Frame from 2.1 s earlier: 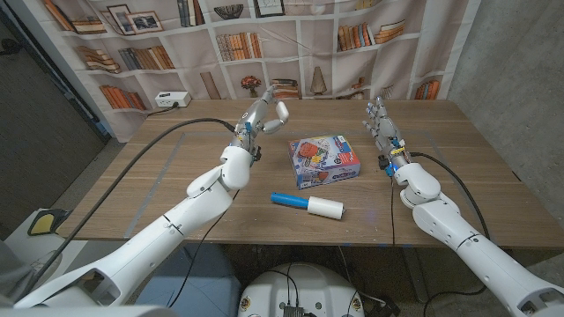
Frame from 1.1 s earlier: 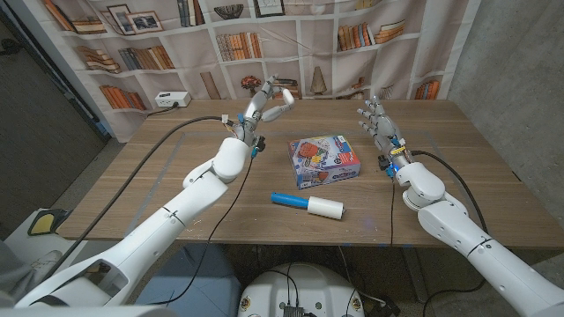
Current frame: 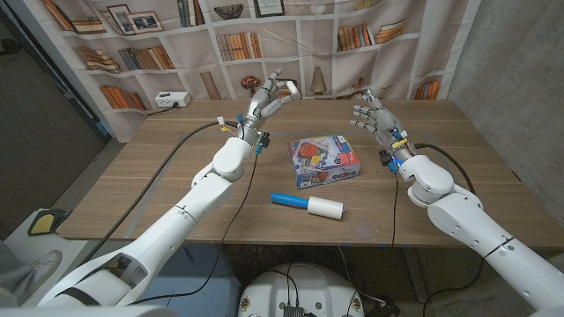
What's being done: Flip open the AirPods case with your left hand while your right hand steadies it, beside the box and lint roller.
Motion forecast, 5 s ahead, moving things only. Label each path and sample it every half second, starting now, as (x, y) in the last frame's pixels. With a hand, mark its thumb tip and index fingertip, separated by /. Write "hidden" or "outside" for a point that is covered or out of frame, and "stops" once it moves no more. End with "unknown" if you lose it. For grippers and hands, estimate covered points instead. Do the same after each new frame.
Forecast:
white AirPods case: (293, 89) (295, 89) (297, 88) (298, 87) (299, 86) (306, 88) (313, 89) (316, 90) (320, 94) (323, 97) (325, 99)
left hand: (296, 96)/(286, 83) (299, 96)/(289, 84) (301, 95)/(292, 83) (302, 94)/(293, 83) (302, 93)/(293, 83) (308, 94)/(300, 84) (315, 95)/(308, 85) (317, 97)/(311, 86) (320, 100)/(315, 90) (322, 102)/(317, 92) (324, 104)/(319, 95)
right hand: (368, 90)/(354, 107) (367, 91)/(352, 108) (368, 92)/(351, 113) (367, 92)/(349, 112) (365, 90)/(347, 106) (363, 90)/(343, 107) (364, 90)/(343, 108) (363, 90)/(342, 109) (359, 89)/(338, 109) (351, 89)/(333, 110) (344, 89)/(327, 110)

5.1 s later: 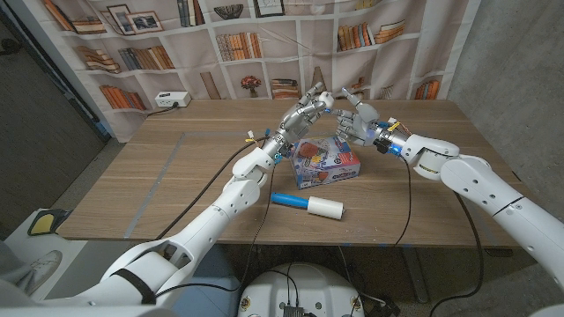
right hand: (343, 89)/(326, 110) (339, 90)/(323, 110) (337, 91)/(321, 110) (337, 91)/(321, 111) (335, 91)/(323, 110) (334, 92)/(323, 110) (333, 94)/(322, 109) stops

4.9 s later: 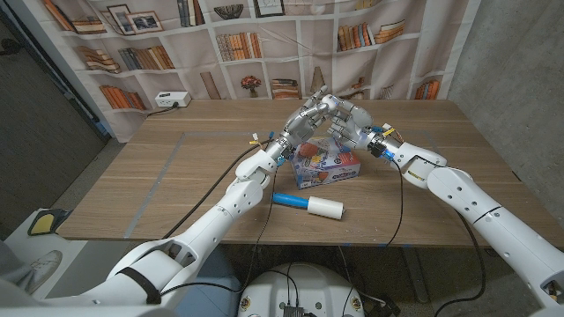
white AirPods case: (330, 103) (330, 103) (331, 103) (335, 100) (338, 97) (339, 98) (340, 100) (338, 100) (333, 98) (329, 94) (324, 91)
left hand: (326, 107)/(323, 99) (325, 107)/(324, 99) (323, 105)/(329, 92) (322, 97)/(327, 85) (315, 90)/(318, 80) (310, 86)/(312, 78) (307, 85)/(309, 77) (306, 86)/(307, 78) (305, 86)/(306, 79) stops
right hand: (334, 98)/(323, 107) (334, 98)/(324, 107) (335, 98)/(325, 107) (338, 94)/(328, 105) (342, 92)/(331, 103) (343, 93)/(333, 103) (344, 95)/(334, 105) (342, 95)/(331, 105) (337, 93)/(326, 103) (332, 89)/(322, 100) (328, 87)/(317, 96)

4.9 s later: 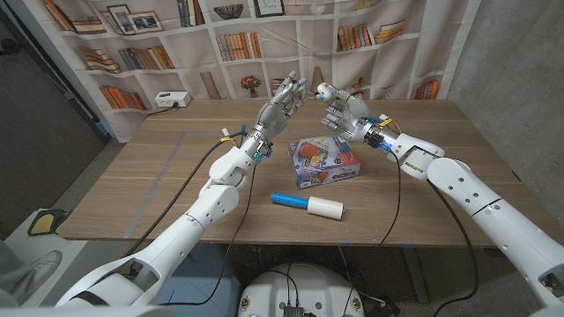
white AirPods case: (325, 92) (319, 89) (315, 87) (311, 86) (309, 86) (307, 86) (305, 87) (304, 88) (302, 89) stops
left hand: (303, 88)/(304, 80) (300, 89)/(301, 81) (294, 87)/(296, 79) (290, 86)/(291, 78) (290, 87)/(291, 78) (289, 87)/(291, 79) (286, 85)/(288, 76) (282, 82)/(284, 72) stops
right hand: (329, 87)/(318, 96) (323, 85)/(313, 94) (320, 83)/(309, 92) (318, 82)/(306, 91) (315, 82)/(303, 90) (313, 83)/(301, 90) (311, 83)/(299, 91) (310, 84)/(298, 92) (308, 84)/(296, 92) stops

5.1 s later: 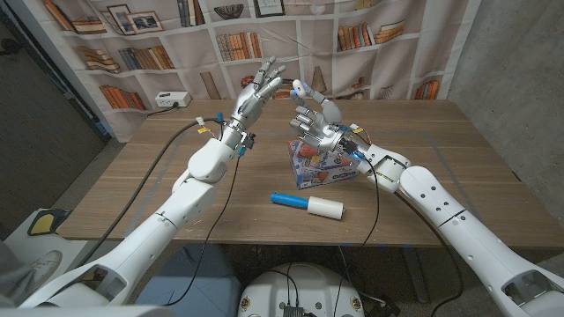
white AirPods case: (299, 89) (299, 89) (297, 89) (296, 89) (296, 89) (295, 90) (295, 90) (295, 89) (294, 89) (290, 93) (289, 95)
left hand: (280, 80)/(285, 68) (278, 81)/(277, 65) (280, 82)/(275, 64) (282, 84)/(276, 65) (285, 88)/(277, 68) (289, 90)/(279, 66) stops
right hand: (304, 85)/(293, 93) (304, 85)/(293, 93) (303, 85)/(291, 93) (302, 85)/(290, 93) (302, 85)/(290, 93) (301, 85)/(290, 94) (301, 85)/(289, 95) (300, 85)/(289, 95) (300, 85)/(289, 94) (295, 94)/(283, 101) (294, 95)/(283, 103)

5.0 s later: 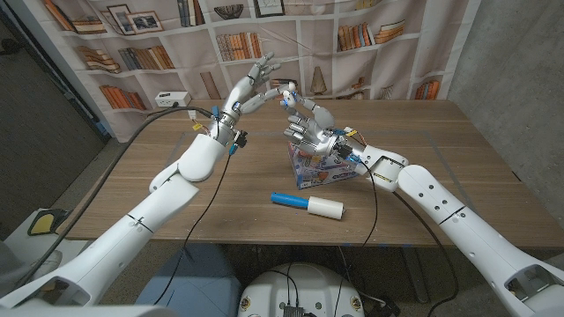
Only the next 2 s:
left hand: (289, 86)/(280, 65) (275, 83)/(275, 64) (267, 78)/(268, 63) (255, 71)/(257, 64) (242, 70)/(248, 65)

